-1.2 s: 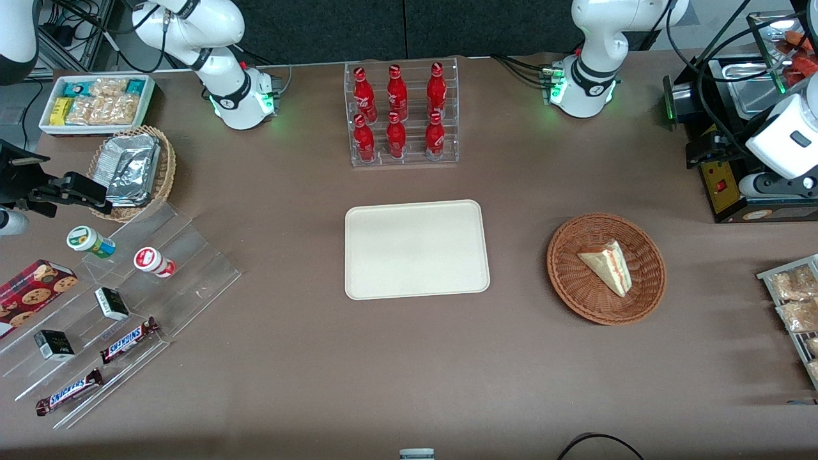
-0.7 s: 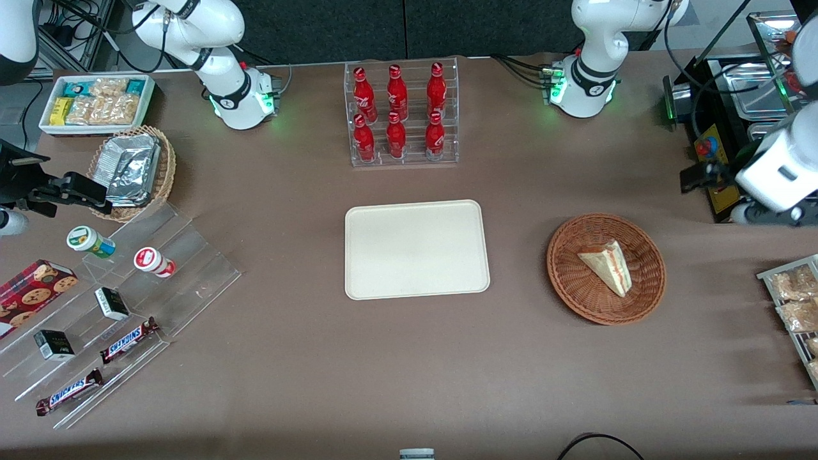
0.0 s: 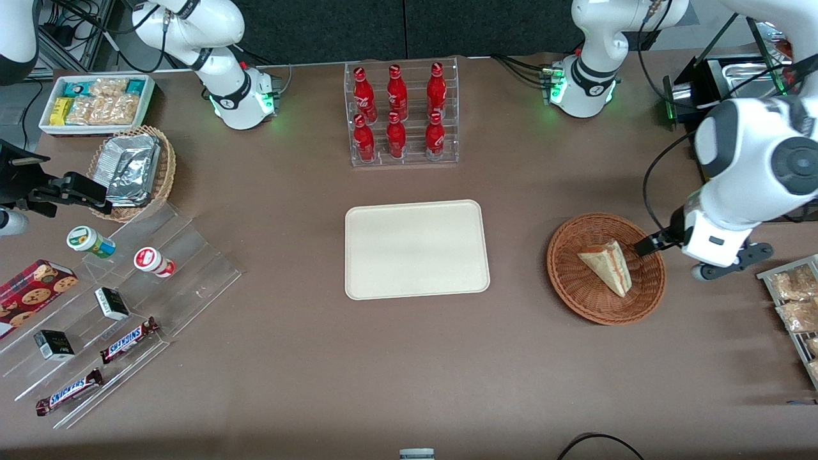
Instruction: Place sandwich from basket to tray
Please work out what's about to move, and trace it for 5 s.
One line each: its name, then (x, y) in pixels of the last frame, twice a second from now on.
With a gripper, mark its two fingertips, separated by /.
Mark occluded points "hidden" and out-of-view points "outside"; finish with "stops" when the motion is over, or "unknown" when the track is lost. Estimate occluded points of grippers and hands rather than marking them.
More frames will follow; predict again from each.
triangular sandwich: (608, 266) (608, 266) (608, 266) (608, 266) (608, 266) (608, 266) (608, 267) (605, 266) (578, 259) (508, 256) (449, 254)
gripper: (641, 252)/(679, 237) (623, 262)/(654, 244) (597, 266)/(625, 248) (593, 265)/(621, 248) (594, 260)/(621, 243) (596, 258)/(622, 240) (600, 256)/(615, 246) (605, 254)/(609, 251) (584, 241)/(589, 238) (506, 229)/(512, 227) (440, 229)/(446, 228)

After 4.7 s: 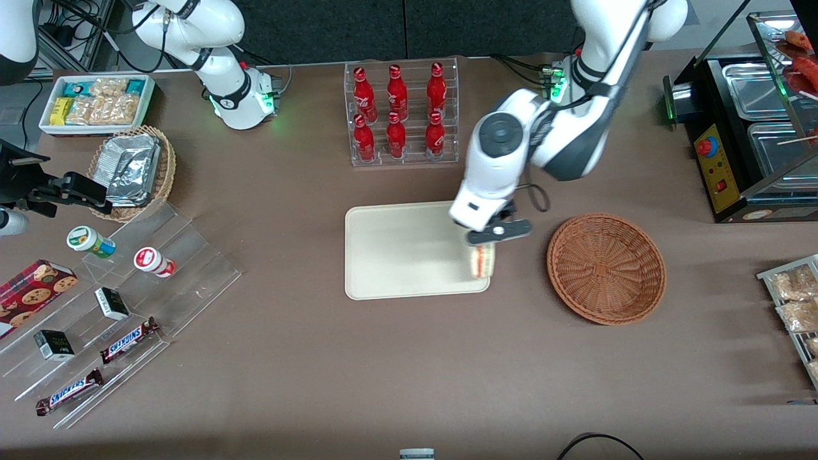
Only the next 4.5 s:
triangular sandwich: (481, 256) (434, 253) (419, 251) (410, 249) stops
gripper: (479, 229)/(485, 227) (429, 229)/(435, 228) (415, 232)/(420, 231) (406, 231)/(411, 230) (391, 236)/(419, 230) (410, 232)/(447, 221) (478, 213)/(523, 205) (581, 189)/(632, 188) (663, 164)/(717, 168) (697, 153)/(753, 152)

